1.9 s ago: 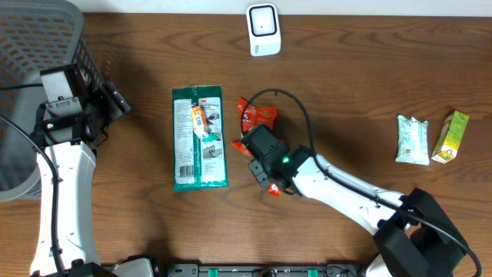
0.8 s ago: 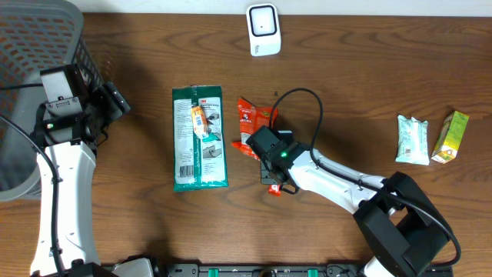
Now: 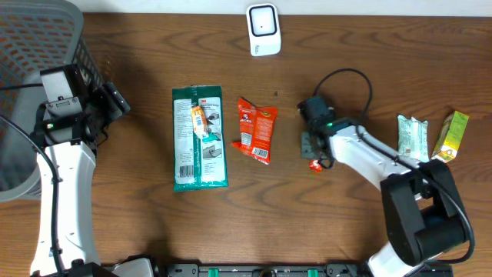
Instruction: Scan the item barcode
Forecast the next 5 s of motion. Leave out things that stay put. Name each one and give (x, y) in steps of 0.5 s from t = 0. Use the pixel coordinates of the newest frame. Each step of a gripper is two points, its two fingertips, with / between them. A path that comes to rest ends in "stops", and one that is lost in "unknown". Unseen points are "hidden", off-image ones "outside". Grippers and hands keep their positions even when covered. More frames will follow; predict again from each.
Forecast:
thin red stick sachet: (312, 145) (315, 142) (316, 143) (316, 143) (316, 137) (319, 99) (309, 45) (280, 18) (274, 23) (270, 28) (275, 35)
robot's right gripper: (316, 149)/(322, 149) (316, 149)/(329, 147) (312, 153)/(326, 152) (318, 155)/(323, 155) (322, 156)/(322, 156) (319, 116)/(319, 116) (312, 50)/(312, 50) (278, 31)/(278, 31) (273, 40)/(273, 40) (272, 40)/(272, 40) (276, 47)/(276, 47)

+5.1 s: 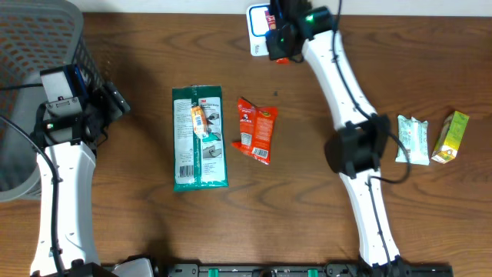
thin red stick sachet: (276, 36) (326, 40) (344, 70) (364, 97) (355, 111) (355, 111) (355, 111) (364, 107) (367, 105) stops
robot's right gripper: (280, 48)/(280, 48) (328, 54)/(328, 54) (347, 81)/(347, 81) (365, 106)/(365, 106) (360, 111)/(368, 118) (364, 90)/(377, 97) (328, 113)/(346, 112) (355, 121)/(374, 119) (335, 93)/(356, 94) (279, 102)/(301, 104) (266, 120)/(290, 121)

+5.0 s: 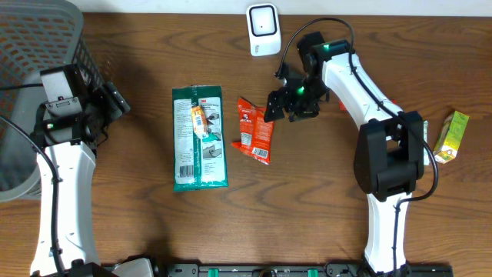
robot's left gripper: (86, 117)/(116, 96) (86, 117)/(116, 96) (86, 117)/(116, 96) (86, 117)/(116, 96) (86, 117)/(116, 96) (83, 110)/(113, 89) (120, 113)/(146, 95) (183, 126)/(212, 112) (212, 120)/(213, 119) (219, 118)/(220, 118) (220, 113)/(222, 113)
robot's right gripper: (266, 120)/(290, 121) (266, 124)/(291, 122) (267, 125)/(292, 122) (267, 125)/(293, 122) (267, 124)/(294, 122) (271, 121)/(298, 120) (272, 120)/(298, 119) (281, 114)/(305, 116) (282, 115)/(302, 116) (285, 114)/(297, 114) (281, 117)/(296, 117)

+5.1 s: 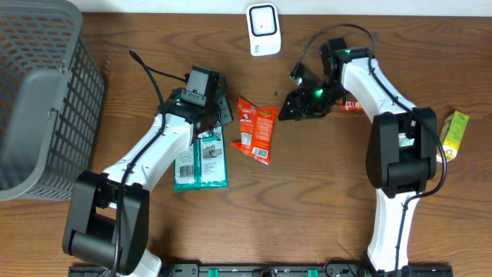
red snack pouch: (256, 131) (256, 131) (256, 131) (258, 131) (261, 131) (261, 130) (261, 130) (265, 118) (270, 105) stops
robot's left gripper: (220, 113)/(222, 113) (231, 124)/(232, 123) (234, 129)/(236, 129) (245, 134)/(248, 134) (242, 140)/(245, 140) (239, 143)/(243, 142) (238, 140)/(243, 140) (204, 120)/(213, 118) (168, 128)/(184, 123) (203, 106)/(207, 106) (268, 97)/(270, 97)
robot's right gripper: (281, 118)/(295, 119) (267, 132)/(279, 135) (261, 133)/(272, 136) (261, 133)/(272, 136) (261, 133)/(272, 136) (254, 136)/(263, 138) (257, 137)/(263, 138) (272, 111)/(276, 110) (277, 90)/(290, 87) (274, 99)/(290, 96) (293, 94)/(306, 97)

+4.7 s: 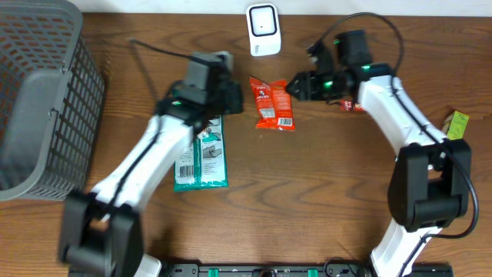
red snack pouch: (273, 105) (273, 106) (271, 112) (269, 120) (266, 128) (268, 129) (268, 129) (269, 129) (270, 128) (272, 122) (278, 103)
robot's left gripper: (242, 93)/(244, 92) (267, 110)/(269, 110) (264, 134)/(266, 134) (255, 141)/(258, 141) (245, 143)/(251, 144) (249, 123)/(256, 124) (247, 131)/(254, 132) (243, 139)/(250, 139) (246, 140)/(253, 140) (246, 139)/(253, 140) (231, 113)/(244, 114)
robot's right gripper: (289, 88)/(304, 89) (289, 99)/(302, 101) (287, 104)/(300, 107) (274, 128)/(285, 128) (270, 155)/(283, 156) (281, 126)/(299, 129) (274, 127)/(287, 130) (271, 128)/(283, 132) (269, 128)/(278, 131) (270, 128)/(272, 129) (280, 109)/(280, 109)

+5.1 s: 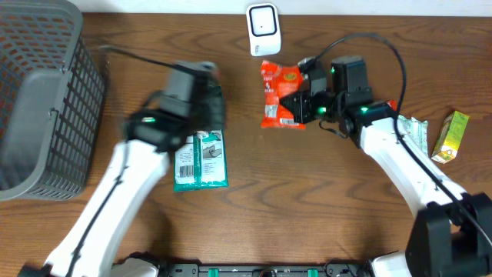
red snack pouch: (282, 95) (273, 30) (238, 7) (252, 3) (259, 5) (260, 7) (281, 23) (352, 81) (379, 120) (382, 131) (385, 133)
robot's left gripper: (207, 108)/(221, 107) (116, 110)/(147, 95) stops
robot's right gripper: (283, 100)/(283, 100) (276, 33)/(276, 33) (236, 14)/(236, 14) outside (263, 4)/(263, 3) (255, 4)/(255, 4) (271, 10)/(271, 9) (357, 83)/(357, 83) (383, 122)/(384, 122) (369, 123)/(398, 127) (354, 97)/(387, 104)

